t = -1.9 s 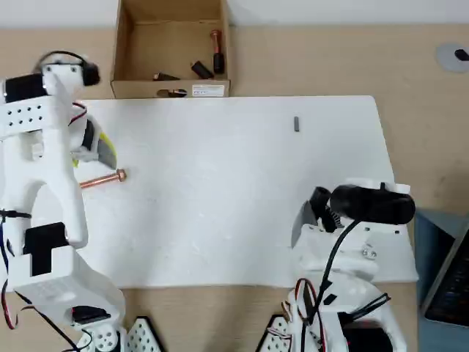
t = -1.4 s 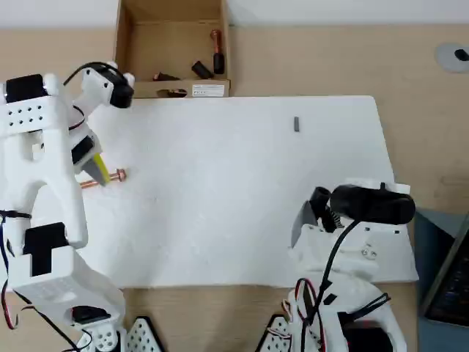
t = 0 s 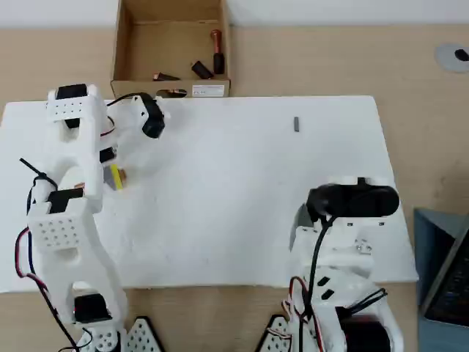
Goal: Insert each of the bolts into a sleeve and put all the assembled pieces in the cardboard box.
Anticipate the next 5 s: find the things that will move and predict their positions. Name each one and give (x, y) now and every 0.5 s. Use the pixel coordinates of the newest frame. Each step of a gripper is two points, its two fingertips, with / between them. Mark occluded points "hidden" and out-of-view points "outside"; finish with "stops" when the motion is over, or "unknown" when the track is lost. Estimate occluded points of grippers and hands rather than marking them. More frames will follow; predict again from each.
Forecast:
copper bolt: (100, 180) (98, 156) (96, 132) (102, 149) (110, 176) (117, 185) (127, 179) (146, 179) (170, 193) (176, 202) hidden
black sleeve: (314, 206) (317, 204) (319, 202) (317, 202) (314, 203) (272, 193) (226, 203) (196, 213) (194, 216) (196, 218) (197, 219)
left gripper: (117, 190)/(109, 169) (113, 160)/(106, 147) (108, 131)/(102, 124) (112, 143)/(101, 139) (117, 166)/(101, 163) (115, 168)/(101, 171) (122, 161)/(106, 168) (141, 160)/(123, 168) (165, 173)/(147, 179) (176, 183)/(156, 187) (191, 186)/(163, 186)
right gripper: (304, 204)/(322, 208) (306, 204)/(324, 207) (308, 203)/(326, 206) (306, 204)/(324, 206) (302, 205)/(321, 205) (263, 197)/(281, 194) (219, 209)/(235, 200) (190, 220)/(205, 206) stops

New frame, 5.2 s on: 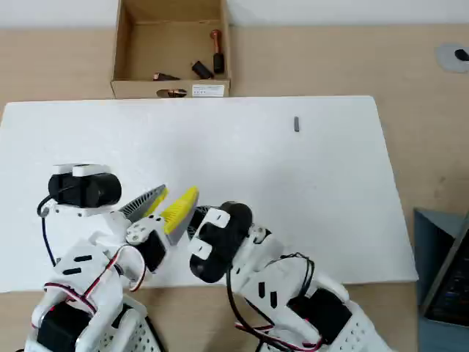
copper bolt: hidden (210, 210) (254, 184) (245, 147) hidden hidden hidden hidden (194, 79) stops
black sleeve: (198, 219) (210, 210) (254, 186) (246, 150) hidden hidden hidden hidden (193, 78) stops
left gripper: (196, 187)/(166, 186) (146, 187)/(133, 187) (101, 200)/(92, 200) (112, 213)/(103, 213) stops
right gripper: (189, 224)/(204, 208) (202, 214)/(217, 200) (245, 188)/(262, 183) (239, 155)/(255, 147) (198, 87)/(213, 79) (192, 77)/(206, 68) (189, 73)/(203, 63) (188, 73)/(203, 51) (185, 63)/(202, 24) (190, 48)/(205, 15) (213, 46)/(229, 21)

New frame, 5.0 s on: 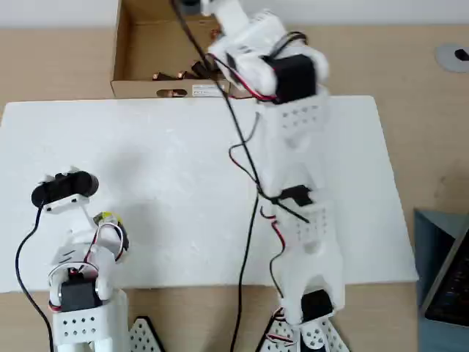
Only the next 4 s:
right gripper: (213, 46)/(229, 21) (293, 46)/(307, 21) (344, 97)/(358, 89) (333, 155)/(345, 152) (320, 178)/(331, 176) (311, 194)/(321, 192) (305, 205)/(315, 202) stops

